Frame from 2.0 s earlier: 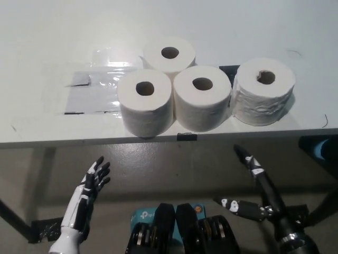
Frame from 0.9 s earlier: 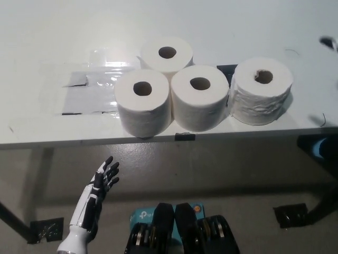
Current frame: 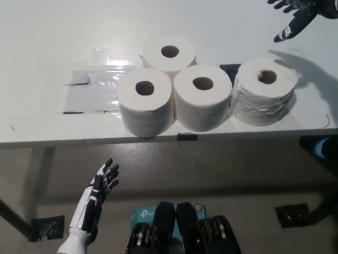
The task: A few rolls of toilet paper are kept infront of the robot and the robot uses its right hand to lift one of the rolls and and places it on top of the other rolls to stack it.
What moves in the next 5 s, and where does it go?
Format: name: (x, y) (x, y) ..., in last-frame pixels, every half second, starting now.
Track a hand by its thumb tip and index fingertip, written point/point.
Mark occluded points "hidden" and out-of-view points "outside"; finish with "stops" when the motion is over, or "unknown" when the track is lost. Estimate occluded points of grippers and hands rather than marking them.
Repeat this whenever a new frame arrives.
left robot hand: (99, 176)/(111, 159) (98, 176)/(110, 159) (97, 176)/(110, 159) (97, 176)/(109, 160) (96, 178)/(109, 161) (96, 178)/(108, 162) (96, 178)/(108, 162) (96, 179)/(108, 163) (96, 180)/(108, 164) (96, 181)/(108, 165) (95, 184)/(107, 168)
right robot hand: (275, 40)/(268, 2) (275, 58)/(262, 21) (264, 81)/(246, 41) (263, 85)/(256, 46) (264, 76)/(257, 32) (266, 65)/(257, 25) (268, 74)/(259, 36) (271, 76)/(261, 42) (269, 81)/(260, 46) (266, 85)/(256, 52) (262, 88)/(252, 61)

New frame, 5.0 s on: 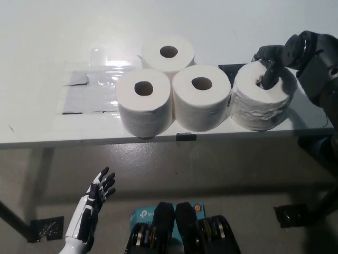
wrinkled white toilet paper roll: (264, 96) (265, 98) (277, 91) (289, 90) (288, 76) (273, 65) (275, 42) (243, 43) (221, 45) (212, 39) (206, 41)
left robot hand: (95, 184)/(107, 168) (93, 185)/(106, 168) (91, 189)/(104, 172) (87, 189)/(100, 172) stops
right robot hand: (262, 88)/(252, 61) (261, 87)/(260, 63) (284, 83)/(293, 62) (302, 89)/(307, 72) (300, 83)/(307, 66) (285, 71)/(293, 55) (285, 48)/(293, 34) (257, 47)/(260, 35) (236, 44)/(237, 32) (227, 37)/(228, 26) (220, 37)/(222, 25)

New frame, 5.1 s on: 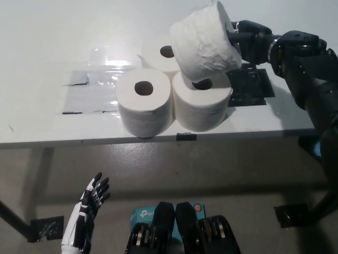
wrinkled white toilet paper roll: (205, 42) (196, 47) (189, 50) (184, 54) (180, 57) (178, 53) (183, 46) (181, 45) (177, 62) stops
left robot hand: (88, 190)/(100, 173) (89, 190)/(101, 173) (89, 190)/(101, 172) (90, 188)/(101, 171) (96, 189)/(104, 170) (99, 188)/(106, 171) (99, 186)/(106, 168) (101, 183)/(107, 165) (103, 179)/(109, 161) (103, 164)/(110, 146) (102, 149)/(111, 132)
right robot hand: (219, 38)/(221, 25) (209, 41)/(211, 24) (199, 41)/(205, 21) (191, 43)/(196, 16) (182, 44)/(184, 14) (182, 41)/(177, 9) (182, 30)/(170, 4) (176, 18)/(163, 0) (177, 31)/(165, 0) outside outside

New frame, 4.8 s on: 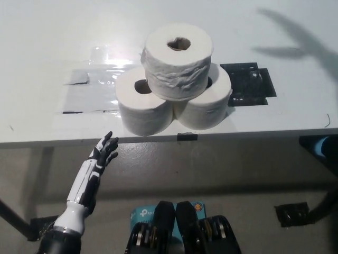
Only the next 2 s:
left robot hand: (105, 150)/(111, 132) (100, 149)/(111, 133) (98, 156)/(110, 141) (89, 172)/(102, 157) (80, 180)/(93, 164)
right robot hand: outside outside (273, 72)/(305, 30) (242, 193)/(268, 117) (225, 196)/(253, 125)

